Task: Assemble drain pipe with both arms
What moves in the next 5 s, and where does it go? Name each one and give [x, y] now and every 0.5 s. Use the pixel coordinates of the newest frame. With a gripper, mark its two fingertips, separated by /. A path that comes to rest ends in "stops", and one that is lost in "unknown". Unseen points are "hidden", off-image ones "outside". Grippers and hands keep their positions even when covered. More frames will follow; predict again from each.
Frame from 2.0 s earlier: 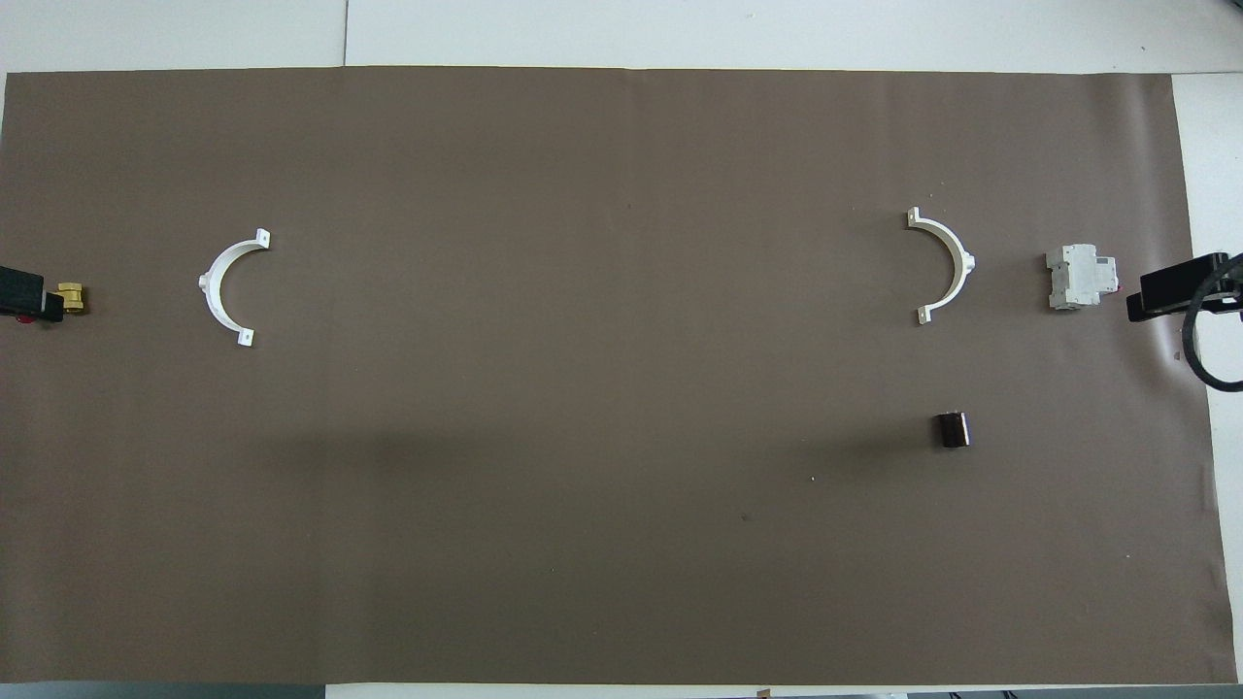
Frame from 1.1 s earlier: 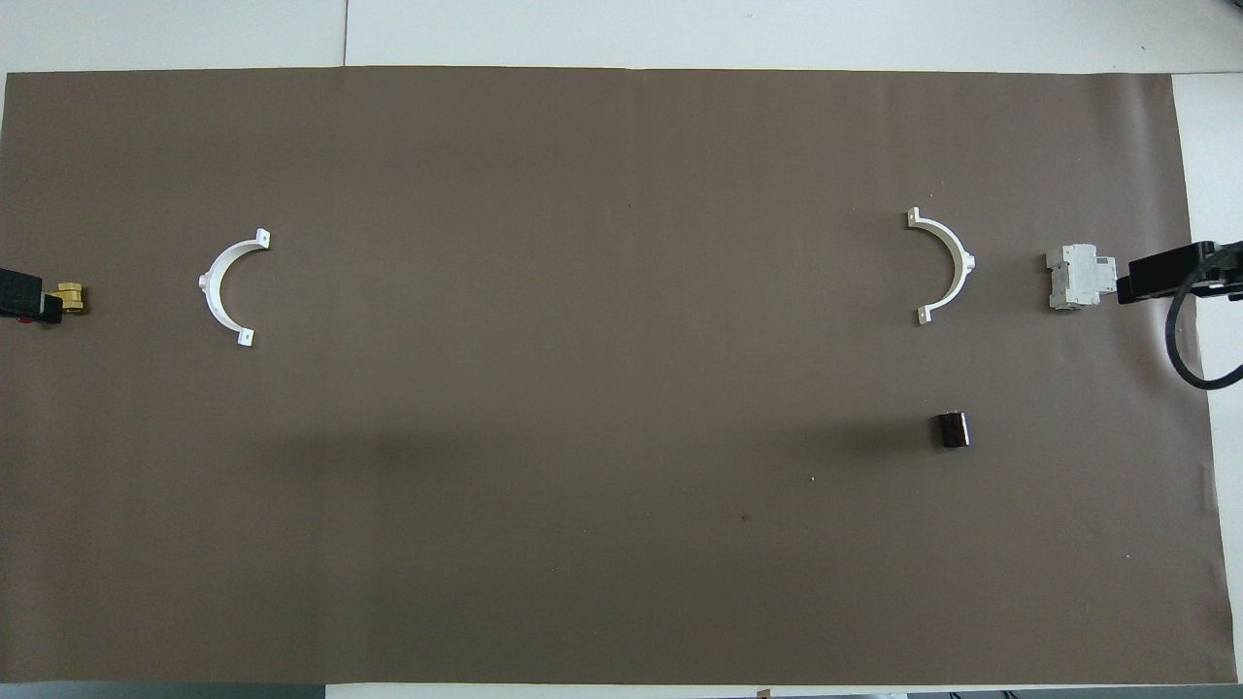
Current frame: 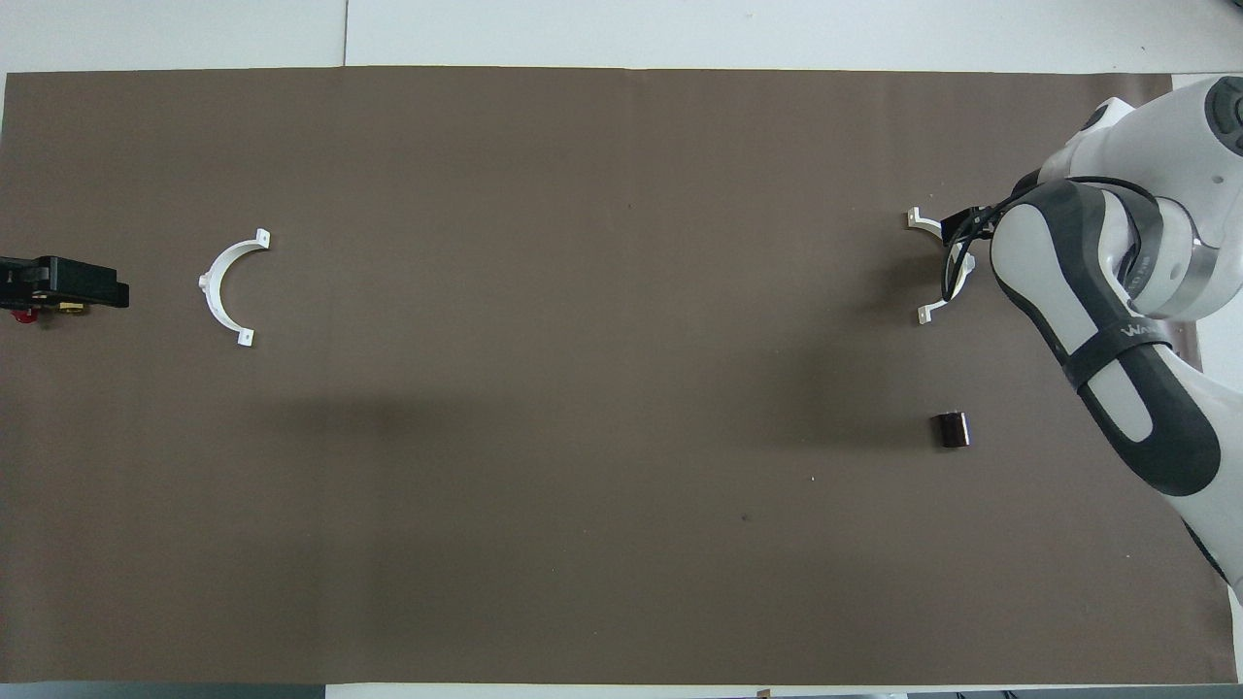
white half-ring pipe clamp: [233, 287] [233, 287] [233, 287] [233, 287] [233, 286] [233, 284] [231, 281] [242, 268] [308, 257] [411, 266] [477, 277]
white half-ring pipe clamp: [942, 264] [942, 264] [942, 264] [941, 267] [909, 252] [772, 250] [631, 274] [610, 290] [608, 301] stops
robot's left gripper: [115, 294]/[19, 298] [183, 282]/[102, 285] [210, 274]/[136, 276] [232, 278]/[164, 278] [215, 280]/[187, 280] [208, 280]/[193, 280] [208, 279]/[193, 279] [197, 269]/[181, 269] [281, 255]/[265, 257] [402, 274]/[386, 277] [478, 286]/[463, 289]
robot's right gripper: [1010, 226]/[945, 236] [986, 245]/[936, 256] [982, 253]/[939, 262] [972, 257]/[949, 262] [960, 250]/[946, 254] [792, 248]/[776, 249] [638, 278]/[622, 278] [636, 290]/[622, 290] [636, 294]/[621, 295] [633, 298]/[612, 300] [704, 248]/[647, 249]

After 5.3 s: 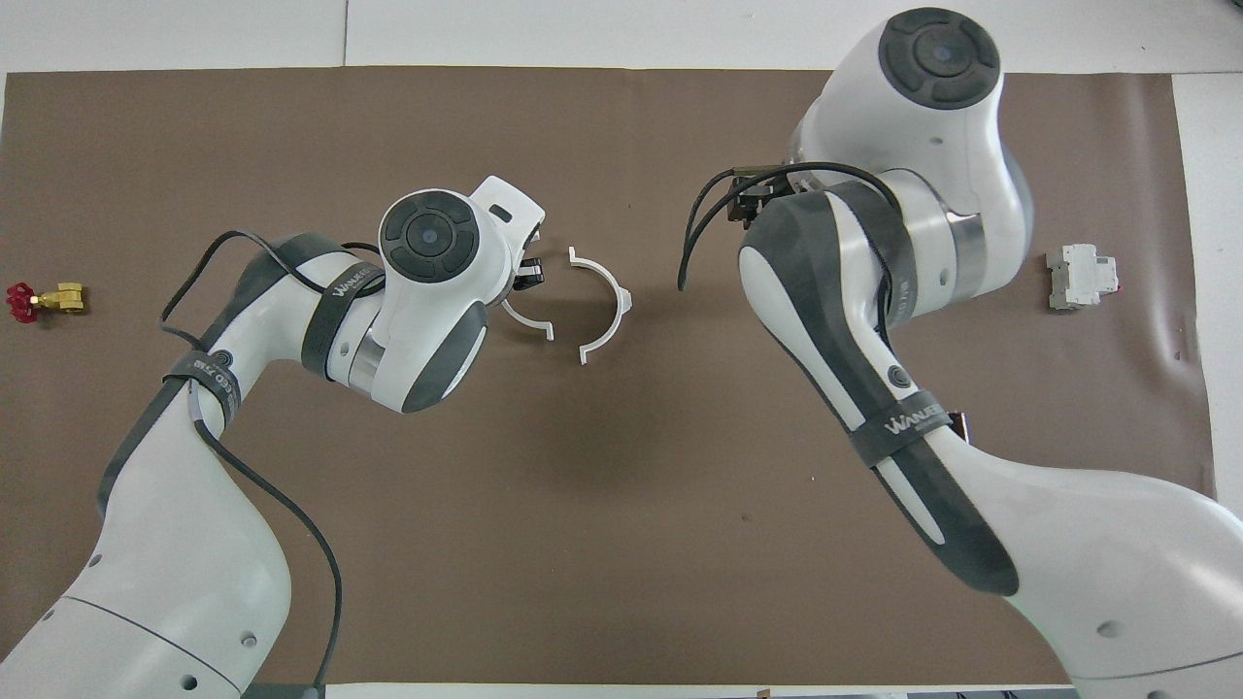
white half-ring pipe clamp: [521, 284] [536, 298] [546, 307] stops
robot's left gripper: [497, 284]/[482, 287] [517, 302]/[502, 304] [525, 307]/[511, 308] [526, 308]/[511, 309] [528, 309]/[513, 310] [533, 312]/[519, 314] [536, 311]/[517, 314] [555, 299]/[489, 310] [425, 250]/[350, 267] [265, 254]/[182, 265] [121, 271]/[24, 284]
robot's right gripper: [810, 219]/[746, 220] [1021, 240]/[926, 234] [1169, 304]/[1061, 302] [1161, 327]/[1056, 324] [1153, 319]/[1050, 316] [1157, 307]/[1055, 304] [1197, 300]/[1095, 299] stops

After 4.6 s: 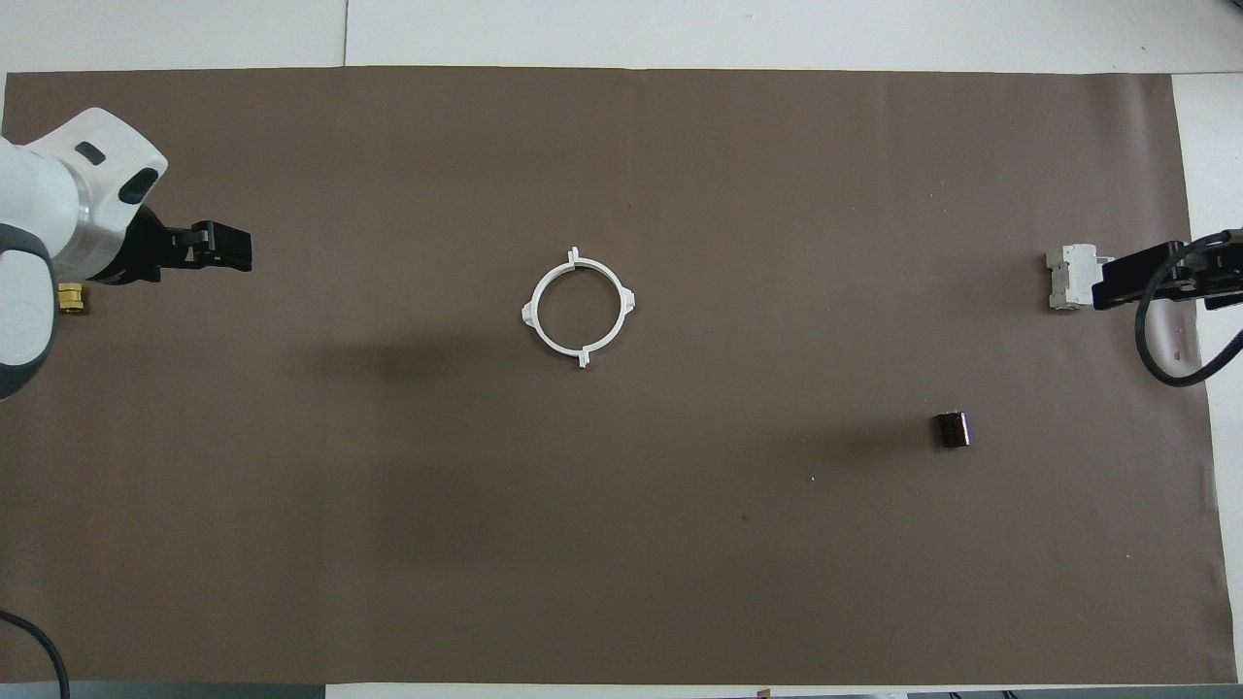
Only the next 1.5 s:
robot's left gripper: [240, 259]/[154, 269] [106, 271]/[7, 284] [59, 282]/outside [61, 285]/outside

